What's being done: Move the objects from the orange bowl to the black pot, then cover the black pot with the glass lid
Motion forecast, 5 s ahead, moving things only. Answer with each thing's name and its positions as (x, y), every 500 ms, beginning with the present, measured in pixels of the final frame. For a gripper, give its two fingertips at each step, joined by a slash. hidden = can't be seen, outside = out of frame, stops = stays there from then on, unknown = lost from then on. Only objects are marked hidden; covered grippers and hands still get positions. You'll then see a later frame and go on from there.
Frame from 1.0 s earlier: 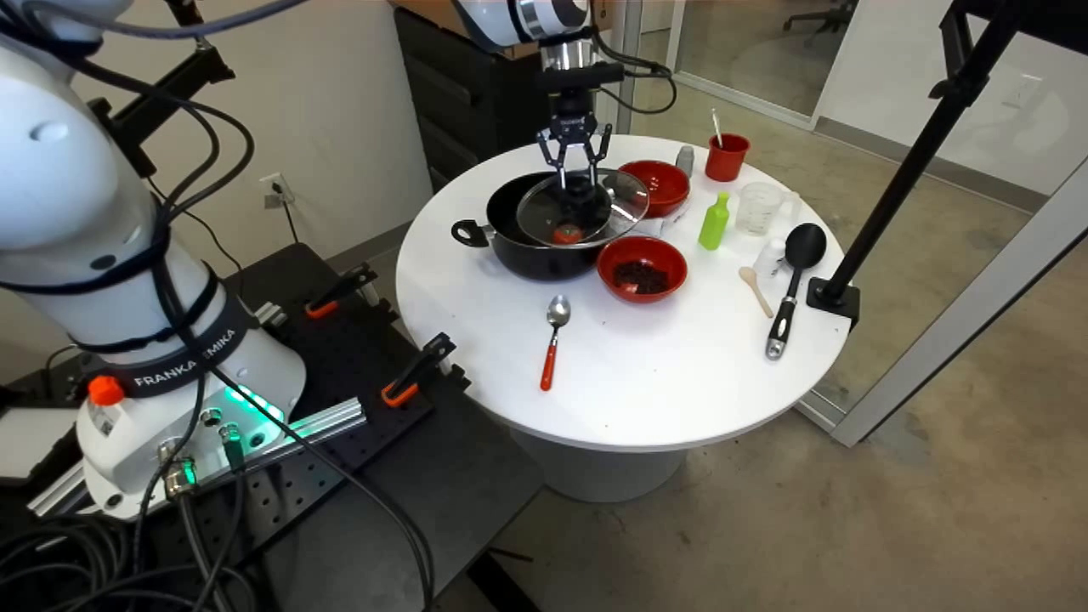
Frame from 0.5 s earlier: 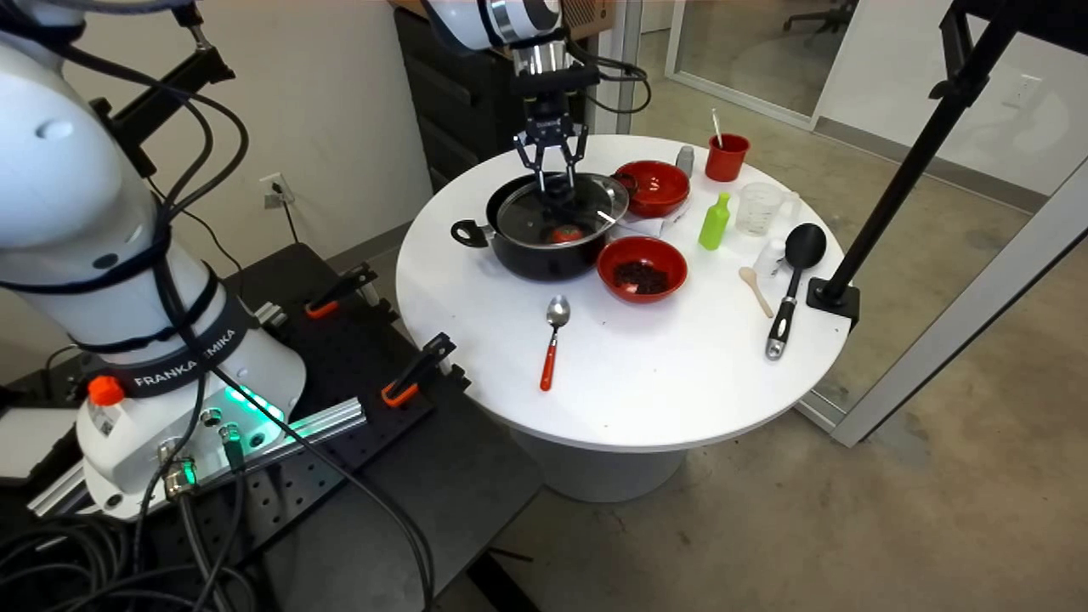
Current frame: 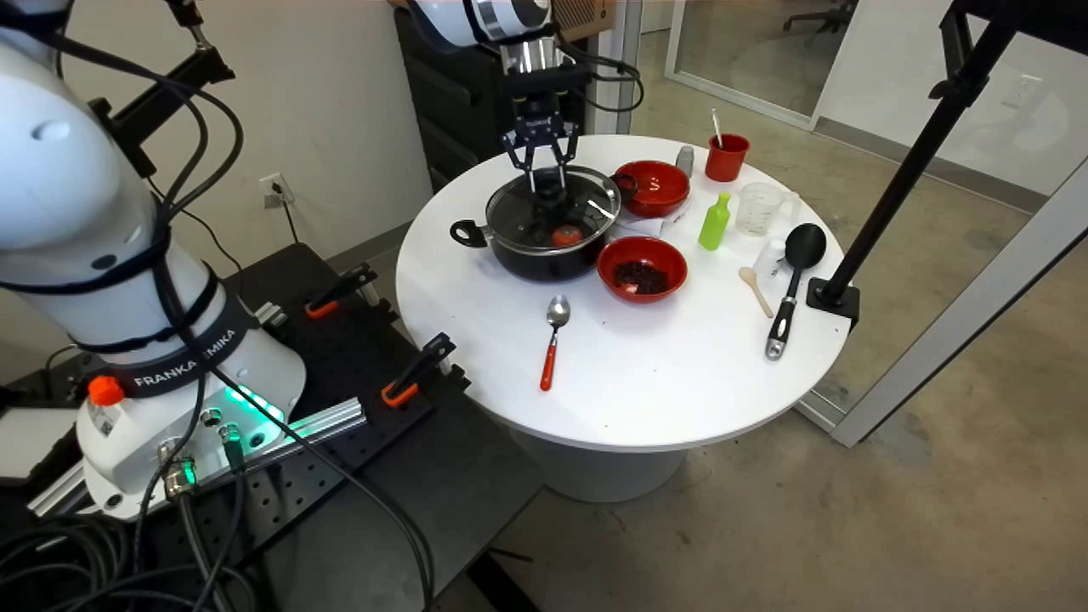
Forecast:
glass lid with black knob: (552, 209) (549, 211) (543, 193) (543, 189) (546, 192) (549, 198) (550, 203) stops
gripper: (563, 188)/(538, 192) (559, 191)/(534, 195) (553, 173)/(529, 177) (553, 167)/(528, 170) (559, 171)/(534, 173) (563, 179)/(539, 180) (565, 185)/(541, 186) (565, 185)/(541, 186) (562, 187)/(538, 188) (562, 190)/(536, 191) (582, 180)/(535, 182)

